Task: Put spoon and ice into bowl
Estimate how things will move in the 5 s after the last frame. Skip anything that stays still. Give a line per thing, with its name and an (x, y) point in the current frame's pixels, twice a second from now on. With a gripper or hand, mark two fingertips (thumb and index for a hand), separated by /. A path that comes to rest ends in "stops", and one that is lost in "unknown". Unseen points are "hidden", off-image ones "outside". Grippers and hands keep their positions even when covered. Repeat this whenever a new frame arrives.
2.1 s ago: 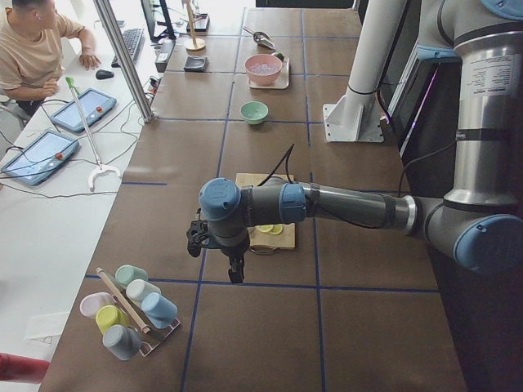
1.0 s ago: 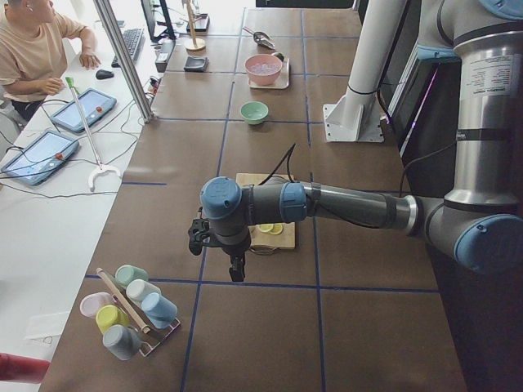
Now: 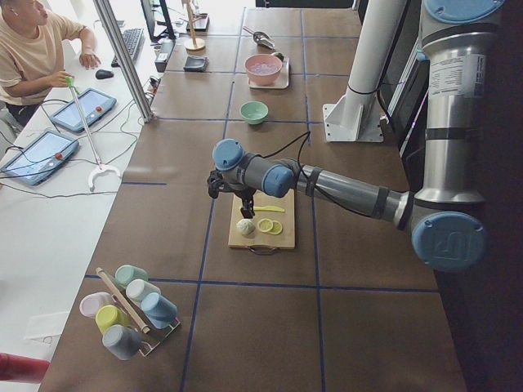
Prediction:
white spoon: hidden hidden (261, 189) (261, 189) (261, 187) (261, 186) (260, 163) (260, 137) (259, 111) stops
hand on the left: (69, 74)/(73, 79) (69, 74)/(73, 79) (69, 74)/(73, 78) (69, 74)/(73, 78) (69, 74)/(73, 78) (69, 74)/(73, 78) (67, 72)/(72, 77) (66, 70)/(70, 75) (65, 67)/(69, 73) (51, 54)/(49, 56) (37, 40)/(30, 38)
hand on the right: (81, 63)/(87, 69) (82, 64)/(88, 70) (83, 65)/(88, 70) (83, 65)/(88, 70) (83, 65)/(88, 70) (83, 65)/(88, 70) (74, 68)/(79, 72) (64, 72)/(69, 75) (54, 76)/(59, 78) (46, 57)/(48, 56) (38, 38)/(37, 34)
robot's left gripper: (254, 205)/(254, 183) (260, 195)/(259, 177) (266, 195)/(264, 178) (267, 195)/(266, 181) (267, 194)/(266, 186) (267, 191)/(266, 186) (265, 182)/(265, 179) (258, 145)/(258, 142) (264, 115)/(264, 112) (265, 106)/(265, 103) (266, 107)/(265, 103)

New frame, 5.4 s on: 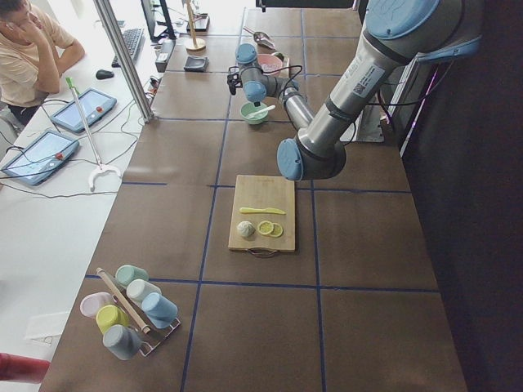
robot's left gripper: (260, 107)/(258, 96) (253, 118)/(250, 105) (251, 129)/(246, 112) (254, 139)/(248, 120) stops
robot's right gripper: (267, 12)/(264, 8) (258, 23)/(259, 18) (258, 54)/(263, 48) (261, 68)/(268, 61) (262, 69)/(268, 62) (263, 69)/(269, 63) (265, 70)/(268, 66) (265, 69)/(267, 67) (262, 84)/(264, 82) (259, 102)/(261, 101) (256, 105)/(263, 101)

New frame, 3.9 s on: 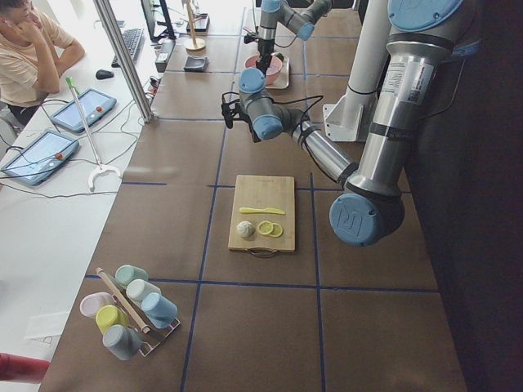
hand on the left: (21, 29)/(11, 23) (21, 29)/(11, 23) (21, 29)/(11, 23) (21, 29)/(11, 23) (21, 30)/(10, 23) (21, 30)/(10, 23) (20, 30)/(9, 24) (19, 30)/(8, 24) (17, 31)/(5, 25) (14, 32)/(2, 26) (11, 33)/(2, 29)
hand on the right: (33, 21)/(29, 15) (33, 21)/(29, 15) (33, 21)/(29, 15) (33, 21)/(29, 15) (33, 21)/(28, 15) (32, 21)/(28, 15) (32, 21)/(28, 15) (32, 21)/(28, 15) (31, 23)/(27, 17) (30, 24)/(27, 18) (29, 35)/(24, 32)
robot's left gripper: (256, 141)/(250, 121) (256, 141)/(250, 122) (256, 142)/(250, 122) (258, 152)/(253, 131) (263, 193)/(264, 171) (255, 237)/(261, 212) (235, 275)/(245, 246) (237, 291)/(244, 259) (245, 294)/(247, 262) (241, 289)/(243, 258) (239, 290)/(240, 259)
robot's right gripper: (263, 77)/(265, 76) (259, 99)/(262, 98) (257, 105)/(262, 102) (253, 95)/(262, 90) (254, 54)/(260, 49) (266, 23)/(267, 17) (270, 7)/(268, 0) (271, 2)/outside stops

